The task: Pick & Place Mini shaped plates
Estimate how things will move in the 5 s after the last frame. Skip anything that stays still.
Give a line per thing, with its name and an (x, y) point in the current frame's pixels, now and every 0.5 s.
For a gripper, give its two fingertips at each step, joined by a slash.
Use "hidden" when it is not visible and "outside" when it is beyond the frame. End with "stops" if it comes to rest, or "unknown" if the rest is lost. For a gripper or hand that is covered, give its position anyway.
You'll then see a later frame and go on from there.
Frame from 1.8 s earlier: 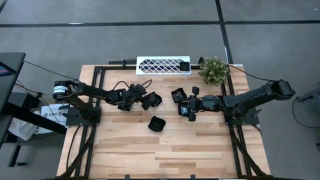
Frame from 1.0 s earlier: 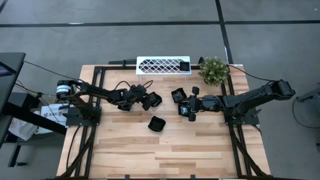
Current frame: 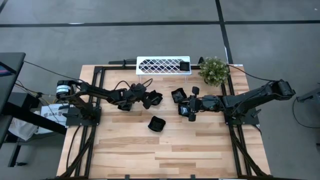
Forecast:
small black square dish: (155, 97) (154, 94) (155, 95) (156, 96) (157, 97) (157, 97) (158, 96) (158, 96) (158, 96) (160, 92) (171, 78)
robot's left gripper: (149, 94)/(149, 94) (149, 92)/(150, 92) (152, 94)/(152, 94) (152, 94)/(152, 94) (152, 95)/(152, 96) (152, 95)/(152, 95) (152, 95)/(152, 95) (152, 95)/(153, 95) (152, 95)/(153, 95) (150, 92)/(152, 94) (140, 89)/(142, 92)
robot's right gripper: (179, 104)/(179, 101) (179, 104)/(179, 101) (175, 106)/(176, 103) (167, 103)/(168, 100) (162, 94)/(164, 91) (162, 96)/(163, 93) (162, 96)/(163, 93) (162, 95)/(162, 94) (162, 94)/(162, 94) (163, 94)/(163, 94) (177, 75)/(177, 75)

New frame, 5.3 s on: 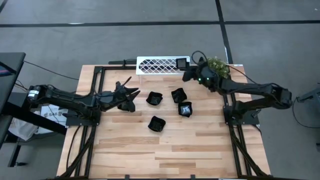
robot's left gripper: (138, 89)/(140, 91) (138, 89)/(140, 92) (138, 89)/(140, 92) (138, 89)/(140, 92) (138, 89)/(140, 91) (138, 89)/(140, 91) (138, 89)/(140, 91) (138, 89)/(140, 91) (138, 89)/(140, 92) (139, 90)/(140, 92) (140, 96)/(141, 98)
robot's right gripper: (186, 66)/(186, 66) (189, 66)/(189, 65) (189, 66)/(189, 66) (189, 66)/(189, 66) (189, 65)/(189, 65) (189, 65)/(189, 65) (187, 66)/(188, 66) (187, 65)/(188, 65) (186, 67)/(187, 67) (187, 69)/(188, 68) (180, 90)/(181, 89)

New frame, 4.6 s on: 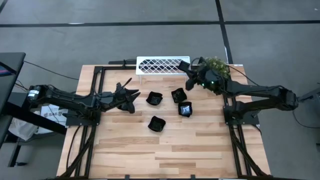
robot's left gripper: (139, 91)/(140, 93) (141, 98)/(141, 100) (143, 105)/(143, 108) (147, 106)/(147, 108) stops
robot's right gripper: (186, 71)/(187, 70) (180, 95)/(181, 94) (184, 117)/(185, 116) (187, 108)/(188, 106) (190, 105)/(191, 103) (187, 110)/(189, 107) (190, 107)/(193, 105) stops

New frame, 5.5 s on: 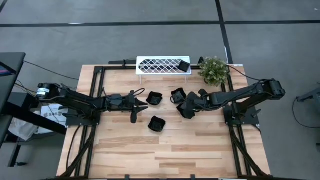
black square bowl: (185, 109) (179, 91) (173, 74) (170, 62) stops
robot's right gripper: (188, 103)/(188, 103) (183, 97)/(183, 97) (175, 71)/(175, 71) (178, 55)/(178, 55) (172, 54)/(172, 54) (172, 58)/(172, 58) (174, 58)/(174, 58) (173, 59)/(174, 58) (175, 57)/(176, 55) (179, 82)/(179, 79) (182, 98)/(183, 95)

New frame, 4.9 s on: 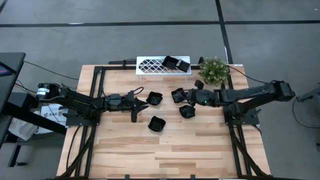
robot's right gripper: (182, 96)/(183, 94) (183, 101)/(183, 98) (183, 104)/(183, 102) (182, 103)/(181, 101) (182, 103)/(182, 101) (182, 103)/(182, 101) (182, 103)/(182, 100) stops

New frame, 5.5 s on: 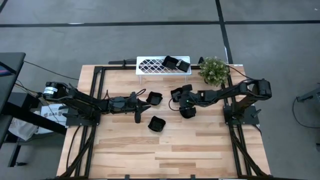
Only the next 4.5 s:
black square bowl: (178, 94) (178, 94) (178, 94) (178, 94) (178, 94) (176, 95) (172, 96) (166, 95) (168, 68) (171, 60)
robot's left gripper: (150, 104)/(150, 106) (150, 104)/(150, 106) (150, 104)/(150, 106) (150, 104)/(150, 106) (150, 105)/(150, 107) (150, 105)/(150, 107) (150, 105)/(150, 107) (147, 99)/(148, 101) stops
robot's right gripper: (182, 101)/(181, 97) (182, 101)/(181, 98) (182, 102)/(181, 98) (182, 101)/(181, 98) (182, 100)/(182, 99) (179, 98)/(179, 98) (176, 101)/(176, 101) (171, 103)/(171, 103) (166, 78)/(166, 78) (172, 67)/(172, 67)

